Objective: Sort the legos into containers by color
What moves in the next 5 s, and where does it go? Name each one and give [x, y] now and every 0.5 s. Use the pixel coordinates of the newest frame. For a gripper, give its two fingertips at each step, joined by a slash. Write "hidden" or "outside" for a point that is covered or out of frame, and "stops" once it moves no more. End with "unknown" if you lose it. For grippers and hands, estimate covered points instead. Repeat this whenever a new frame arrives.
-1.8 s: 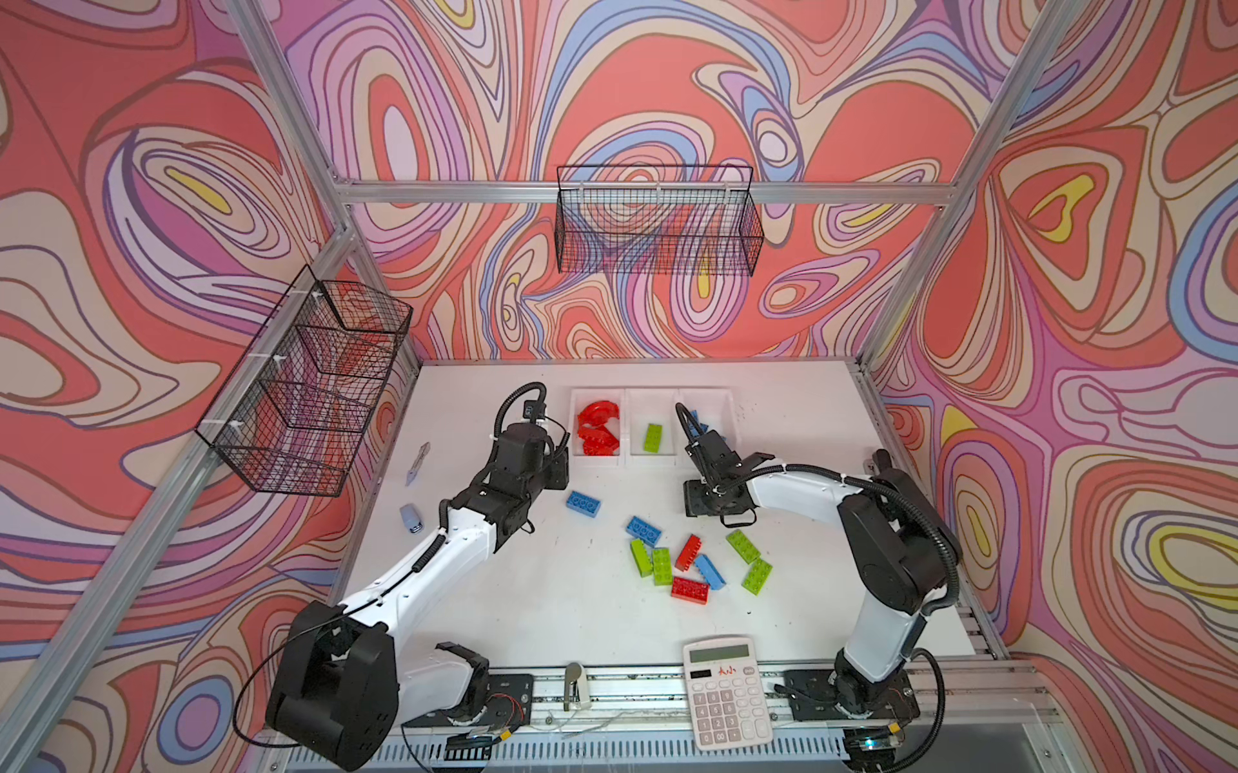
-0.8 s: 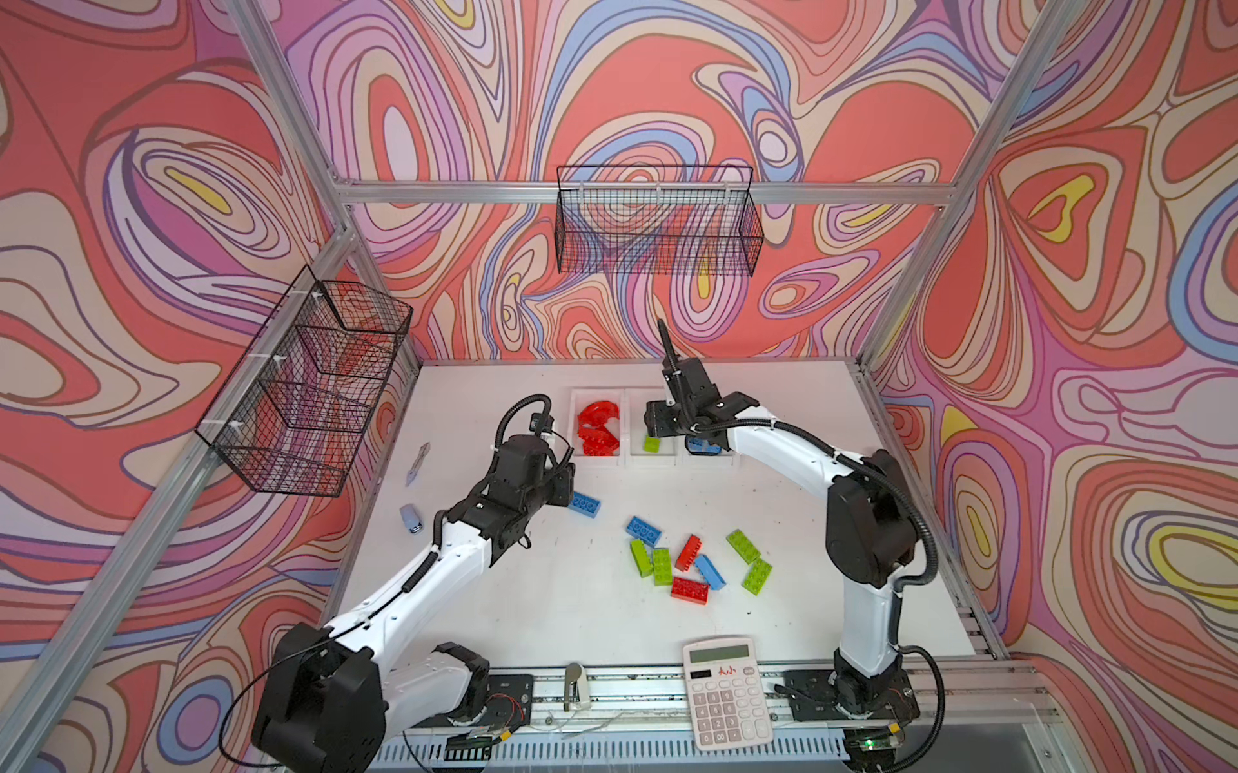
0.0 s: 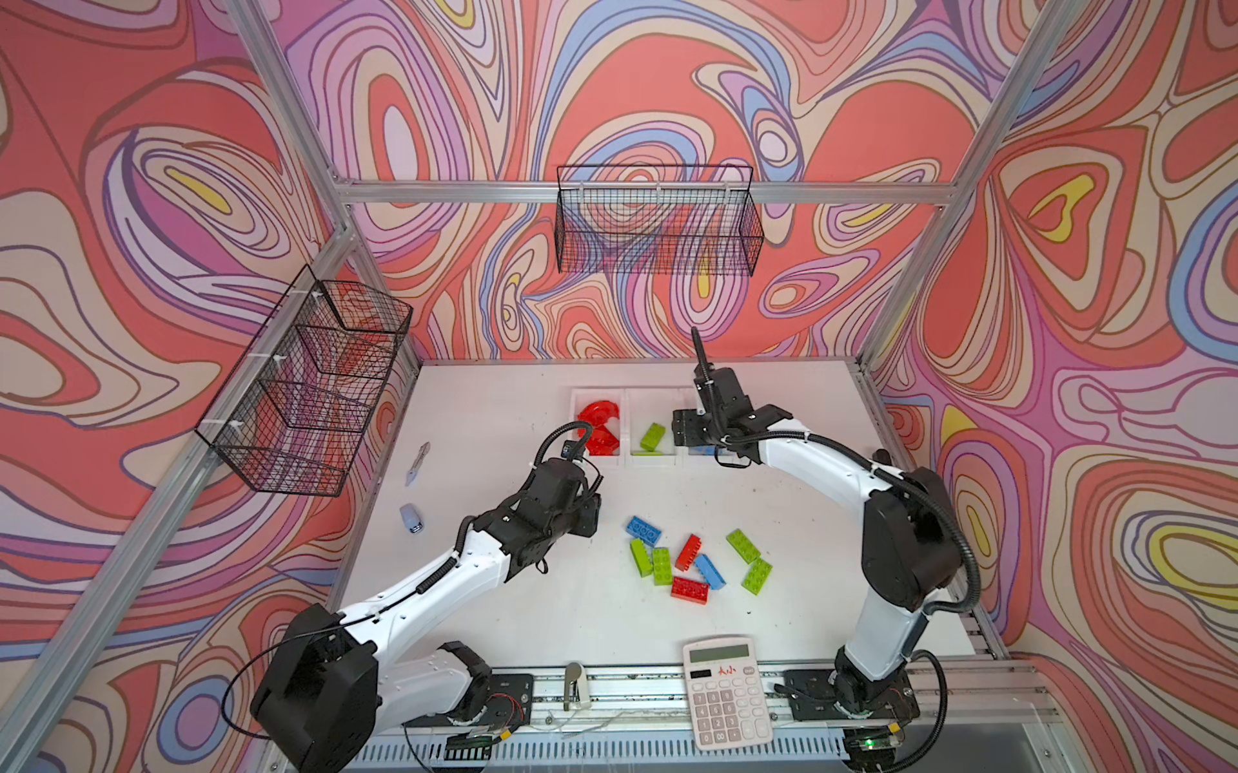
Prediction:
green lego brick: [640, 557] hidden hidden hidden hidden hidden hidden [654, 421] stops
robot's left gripper: [577, 498]/[600, 502] [611, 548]/[636, 552] [633, 552]/[658, 554] [626, 555]/[642, 556] [620, 542]/[629, 543] [639, 441]/[648, 442] [658, 405]/[666, 407] [642, 392]/[660, 395] [623, 395]/[642, 399] [608, 429]/[628, 433] [604, 437]/[623, 440]
robot's right gripper: [673, 426]/[708, 424] [705, 452]/[738, 454] [722, 443]/[755, 447] [723, 445]/[756, 449] [723, 446]/[755, 450] [733, 495]/[765, 500] [733, 519]/[769, 523] [733, 529]/[767, 533] [737, 536]/[765, 540] [732, 542]/[760, 545] [730, 542]/[755, 543]

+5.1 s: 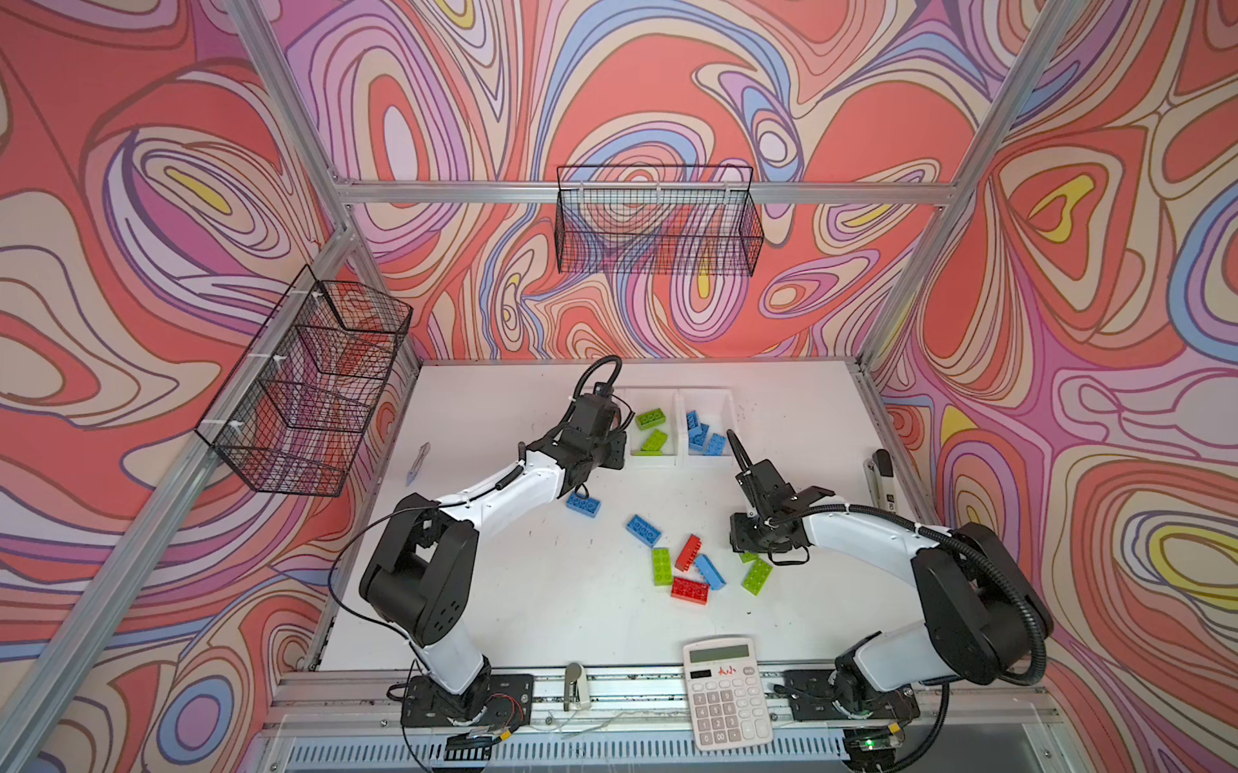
green lego brick: [743, 547] [743, 547] [739, 539] [684, 470] [643, 418] [642, 417] [642, 417] [642, 417] [642, 417] [642, 417] hidden
robot's left gripper: [603, 438]/[623, 441] [602, 442]/[621, 444] [601, 442]/[621, 444] [587, 459]/[607, 461] [569, 490]/[593, 486] [573, 514]/[595, 498] [575, 513]/[594, 492] [573, 509]/[590, 489] [580, 501]/[587, 494] [589, 482]/[599, 478] [664, 406]/[675, 406]
robot's right gripper: [731, 541]/[755, 542] [730, 536]/[751, 536] [730, 527]/[743, 528] [679, 430]/[691, 430] [639, 411]/[663, 411] [669, 410]/[695, 410] [684, 420]/[711, 421] [687, 422]/[713, 423] [724, 427]/[750, 432] [742, 447]/[767, 453] [754, 476]/[780, 483]

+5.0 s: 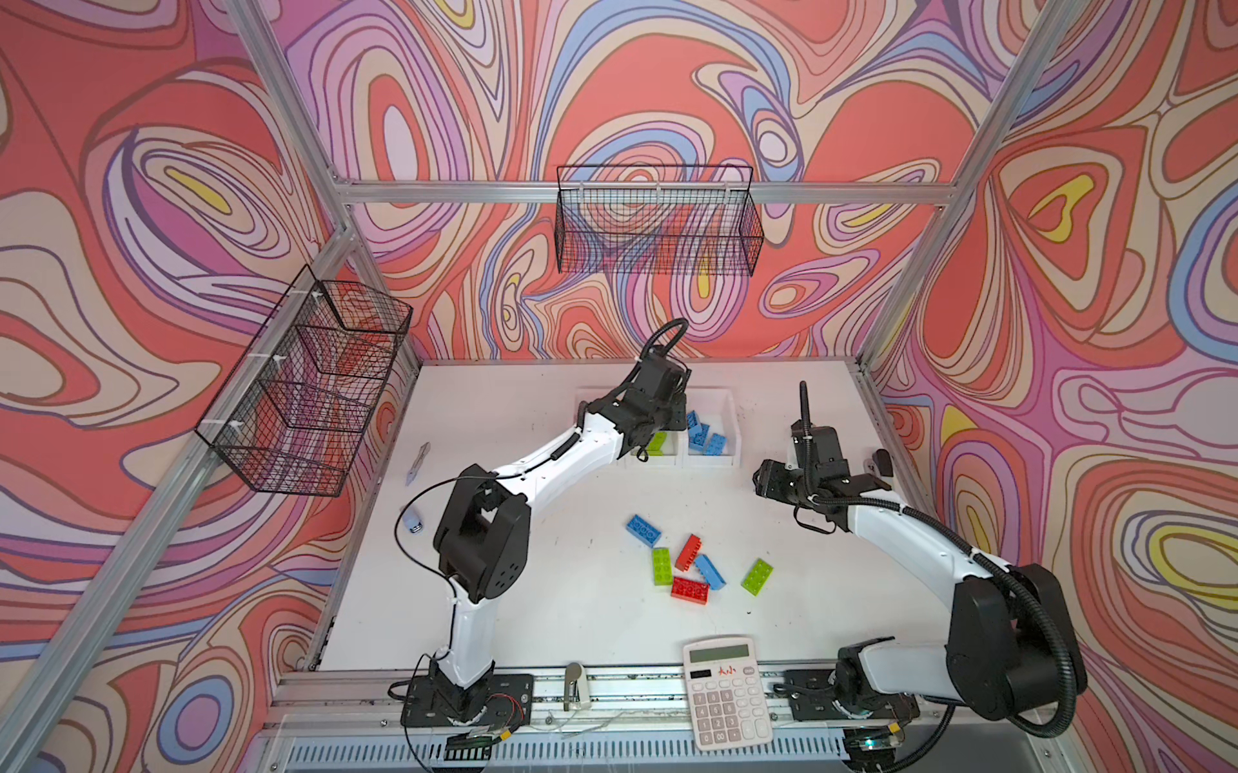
blue lego brick: [710, 572] [710, 572] [710, 572] [710, 572] [710, 572] hidden hidden hidden hidden [710, 417] [710, 417]
robot's left gripper: [668, 406]/[680, 406] [706, 402]/[718, 404] [678, 403]/[707, 408] [591, 416]/[619, 415] [593, 447]/[618, 443] [592, 442]/[618, 438] [589, 446]/[615, 445] [589, 474]/[615, 478] [596, 485]/[622, 492] [670, 503]/[696, 519] [683, 542]/[704, 558]
robot's right gripper: [755, 477]/[781, 485] [746, 504]/[772, 510] [721, 528]/[750, 530] [696, 564]/[724, 560] [706, 573]/[729, 569] [718, 573]/[735, 570] [726, 513]/[740, 514] [711, 423]/[723, 423] [697, 412]/[722, 413] [762, 424]/[790, 431] [784, 438]/[812, 447]

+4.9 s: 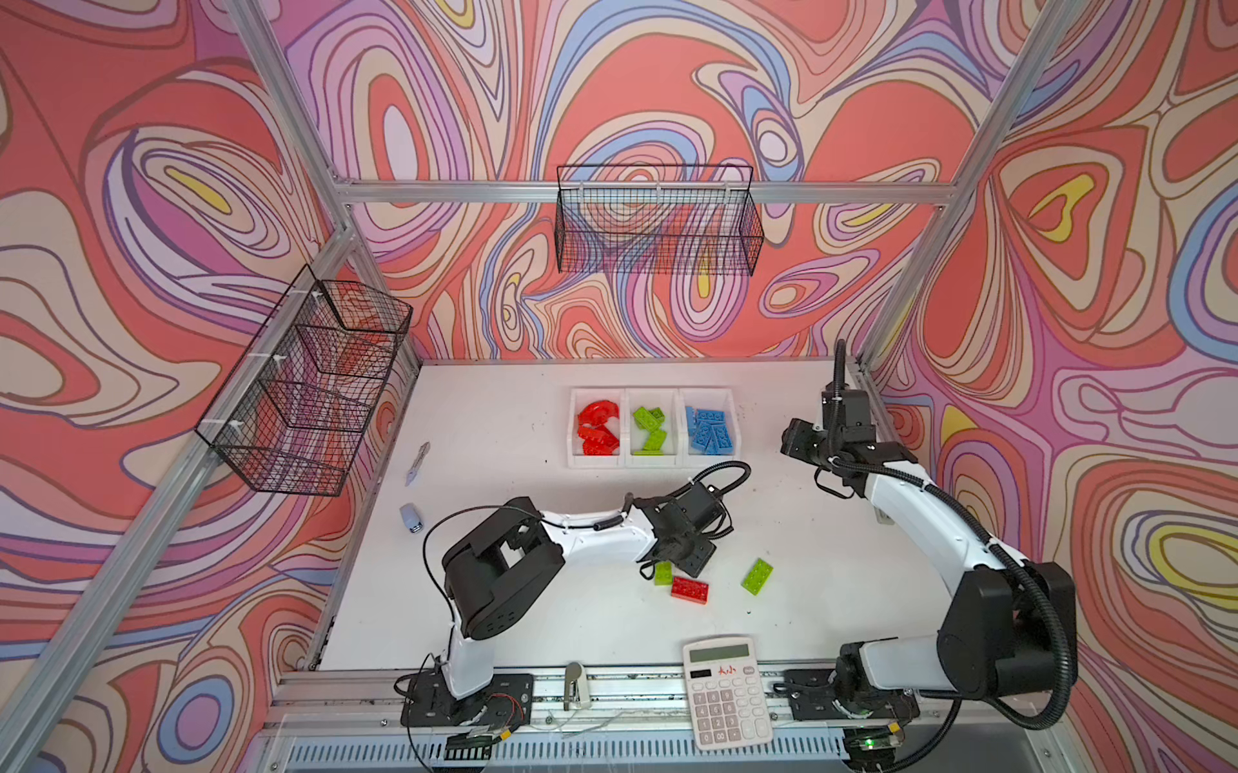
blue lego brick: hidden hidden hidden [644, 530] [644, 530] [644, 530] hidden hidden hidden [702, 429] [702, 429]
robot's left gripper: [682, 542]/[705, 559] [692, 542]/[697, 546] [624, 435]/[632, 436] [600, 402]/[608, 402] [584, 397]/[608, 399] [568, 426]/[591, 428] [544, 458]/[568, 457] [548, 476]/[570, 475] [610, 497]/[634, 501] [635, 524]/[663, 527] [633, 531]/[662, 533]
robot's right gripper: [784, 435]/[812, 445] [779, 463]/[806, 472] [759, 500]/[786, 507] [718, 534]/[747, 535] [702, 552]/[733, 548] [678, 565]/[709, 552] [631, 534]/[657, 519] [644, 522]/[655, 515] [709, 430]/[723, 429] [696, 413]/[718, 413] [727, 412]/[750, 413]

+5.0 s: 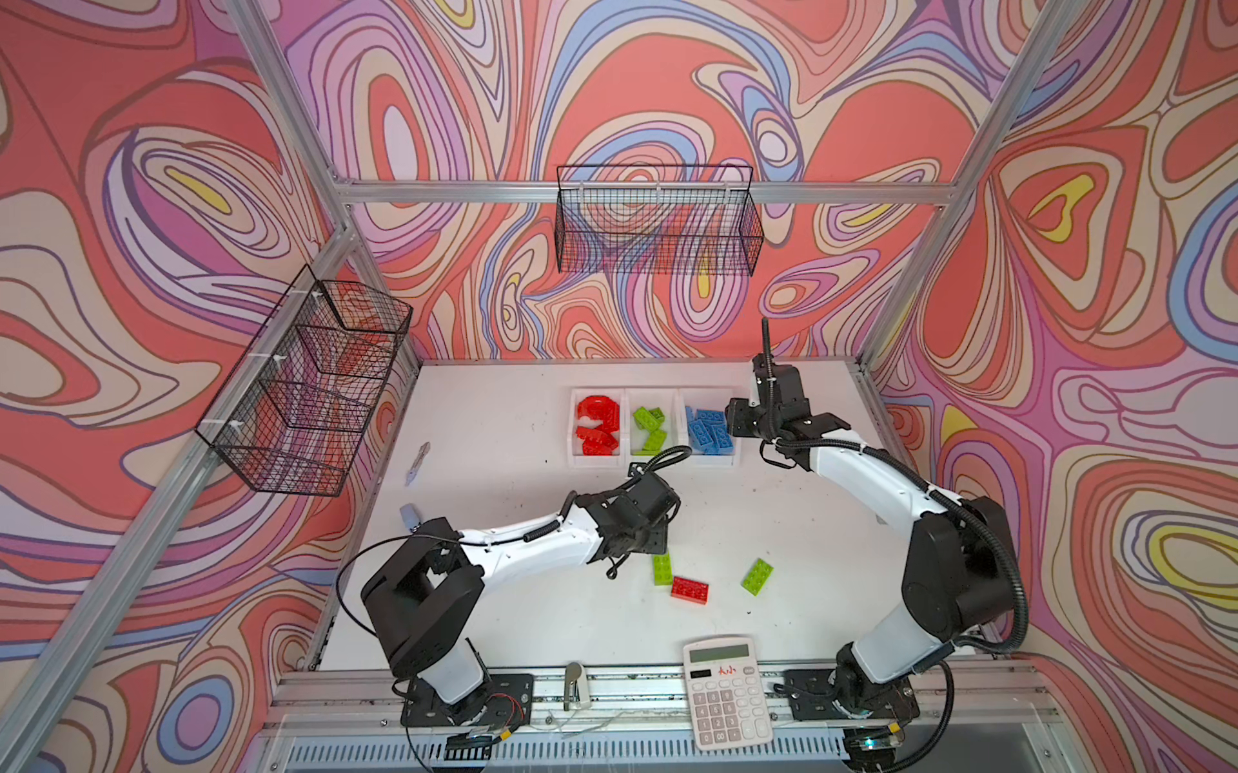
green lego brick: [662, 566] [662, 566] [662, 566] [658, 562] [650, 505] [657, 441] [667, 437] stops
robot's left gripper: [633, 531]/[661, 533] [634, 542]/[664, 540] [645, 557]/[673, 557] [653, 558]/[666, 558] [644, 501]/[657, 502] [658, 414]/[670, 416] [649, 405]/[676, 410] [607, 400]/[635, 403] [586, 447]/[614, 448] [575, 456]/[602, 455] [567, 462]/[593, 461]
robot's right gripper: [727, 412]/[750, 413] [741, 429]/[764, 432] [741, 429]/[764, 432] [742, 430]/[765, 433] [745, 432]/[767, 436] [756, 486]/[781, 494] [766, 523]/[796, 536] [770, 551]/[799, 567] [748, 569]/[778, 583] stops

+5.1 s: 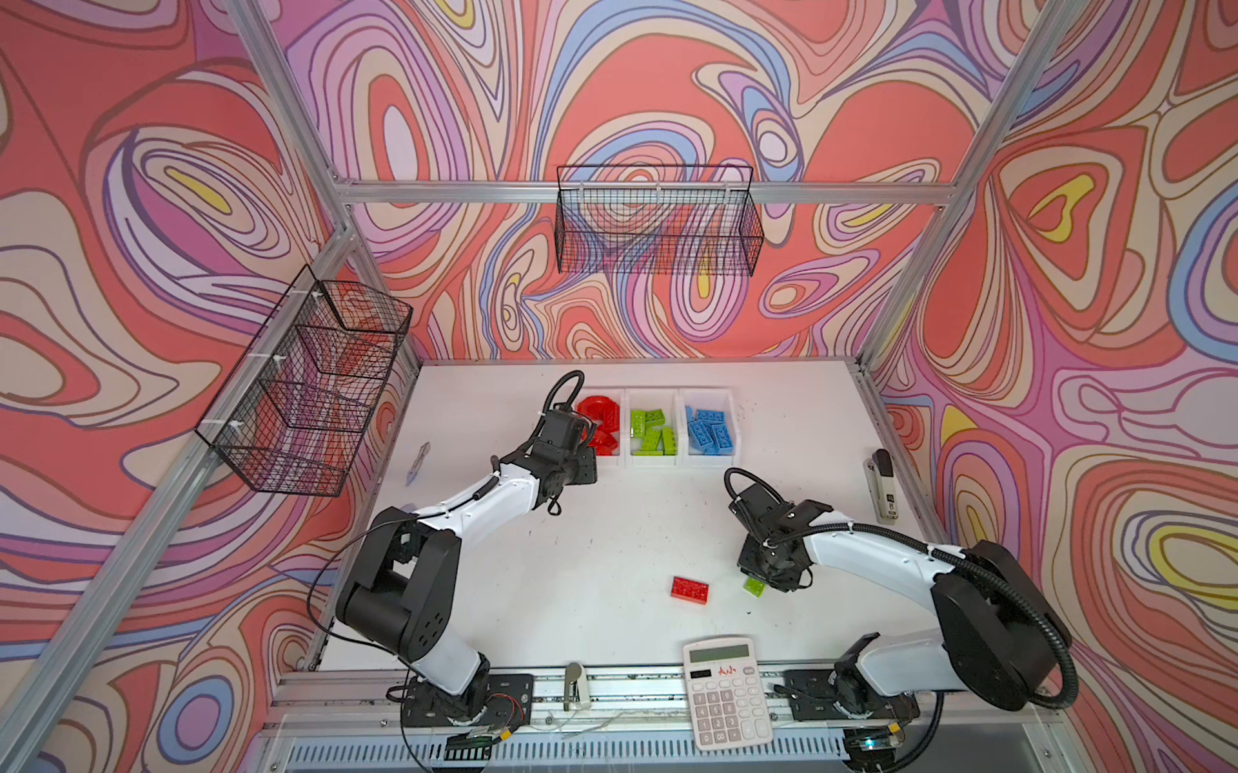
green lego brick: [758, 578] [739, 528] [698, 478] [658, 429] stops
red lego brick: [691, 589] [691, 589] [691, 589] [691, 589] [691, 589] [691, 589] hidden hidden hidden hidden [600, 437]
robot's left gripper: [566, 463]/[592, 461] [565, 463]/[591, 461] [558, 475]/[585, 474] [582, 492]/[609, 503] [666, 516]/[682, 546] [689, 567]/[689, 603] [695, 576]/[692, 609] [692, 583]/[691, 595] [672, 521]/[677, 532] [589, 412]/[600, 416] [595, 393]/[612, 402]
robot's right gripper: [751, 570]/[768, 579] [732, 517]/[747, 522] [670, 421]/[682, 422] [655, 410]/[681, 412] [745, 406]/[774, 414] [757, 427]/[786, 436] [761, 426]/[790, 435] [764, 427]/[793, 437] [765, 429]/[793, 438] [762, 440]/[789, 450] [762, 440]/[789, 451]

